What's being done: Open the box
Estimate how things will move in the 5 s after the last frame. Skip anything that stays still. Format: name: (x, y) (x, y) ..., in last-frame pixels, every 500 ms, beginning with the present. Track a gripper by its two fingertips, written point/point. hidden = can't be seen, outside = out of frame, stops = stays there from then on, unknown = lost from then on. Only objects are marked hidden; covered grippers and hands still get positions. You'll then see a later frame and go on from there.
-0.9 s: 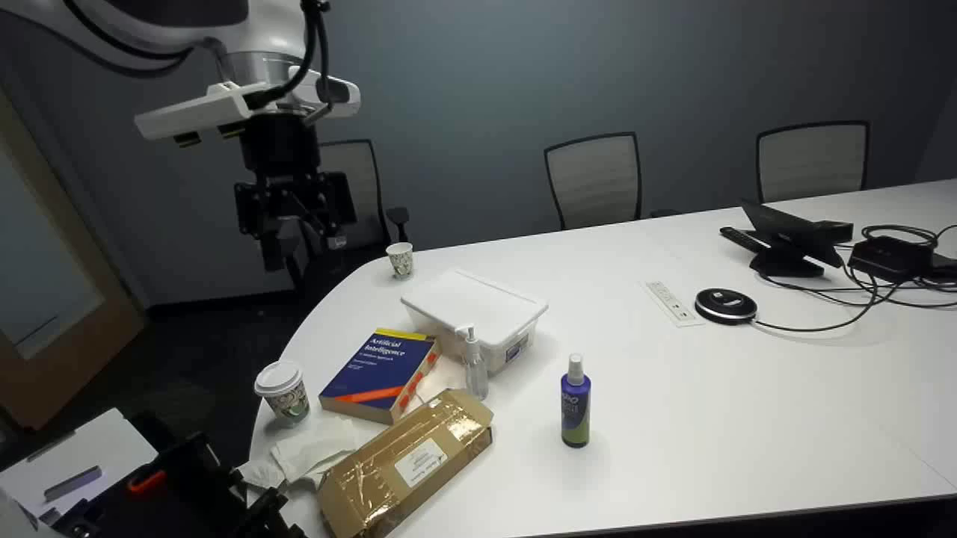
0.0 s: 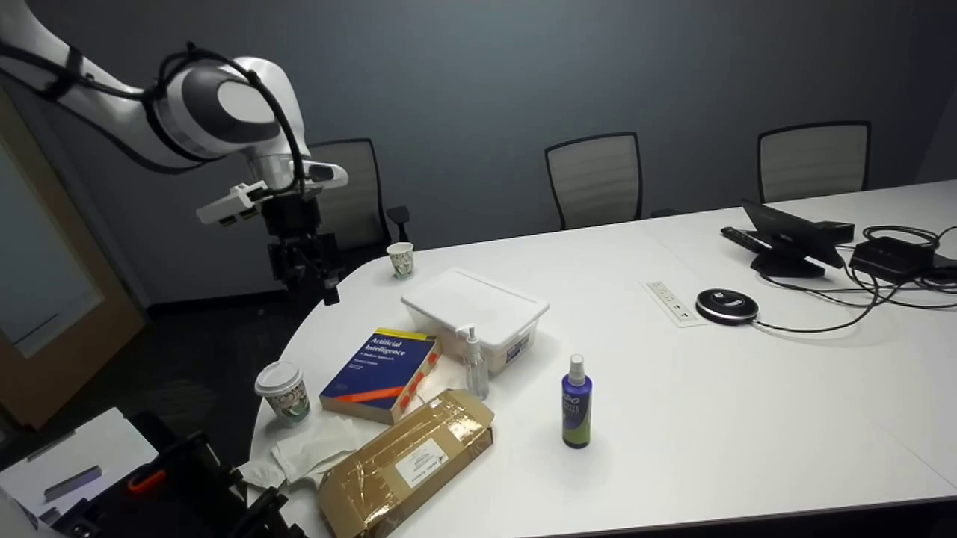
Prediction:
gripper: (334, 302)/(301, 304) (351, 371)/(331, 375) (378, 416)/(359, 418) (388, 425)/(372, 428) (381, 436)/(369, 442) (386, 445)/(377, 451) (394, 437)/(386, 445) (400, 419)/(392, 428) (403, 411)/(397, 420) (398, 415)/(394, 423) (396, 407)/(393, 416)

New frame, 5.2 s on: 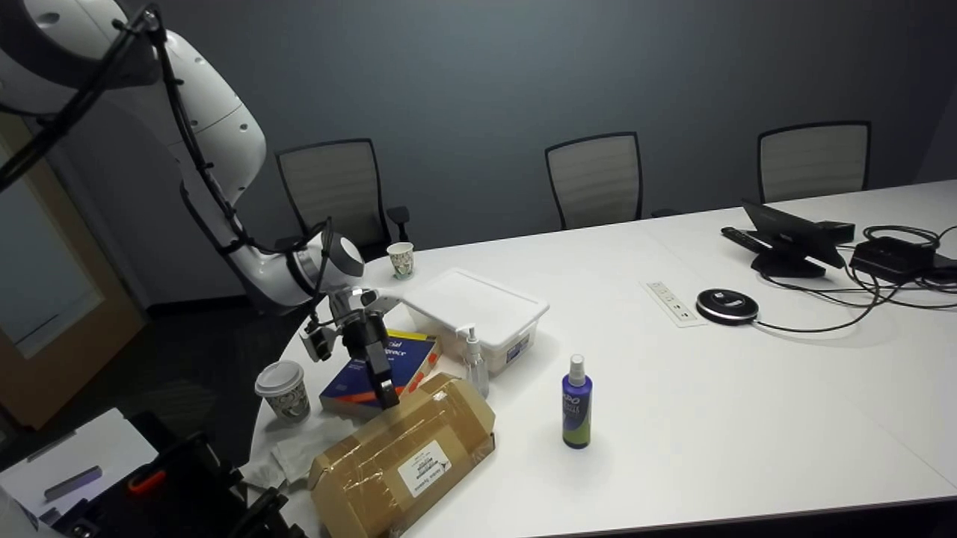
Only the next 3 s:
gripper: (394, 406)/(391, 415) (403, 395)/(400, 404) (406, 391)/(403, 398) (402, 399)/(400, 405) (396, 385)/(396, 396) (390, 372)/(391, 384) (383, 355)/(374, 357)

